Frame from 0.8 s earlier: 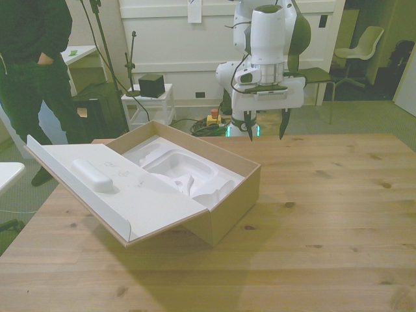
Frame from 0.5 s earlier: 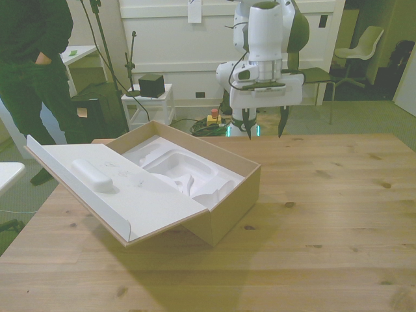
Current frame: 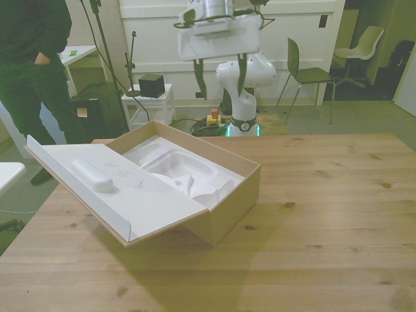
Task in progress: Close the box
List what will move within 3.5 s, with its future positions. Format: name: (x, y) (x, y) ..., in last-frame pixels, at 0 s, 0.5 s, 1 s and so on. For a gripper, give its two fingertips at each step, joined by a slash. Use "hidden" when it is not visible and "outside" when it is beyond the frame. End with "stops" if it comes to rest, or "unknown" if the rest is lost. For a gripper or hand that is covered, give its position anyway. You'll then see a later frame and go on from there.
cardboard box with hinged lid: (155, 183) (155, 183) (155, 183) (155, 183) (155, 183) (155, 183) (160, 180) (167, 177)
gripper: (209, 99)/(240, 97) (130, 78)/(160, 71) (64, 82)/(86, 75) (7, 87)/(25, 83) (9, 128)/(31, 128) (22, 159)/(42, 162) (38, 172)/(57, 174) (42, 165)/(60, 162)

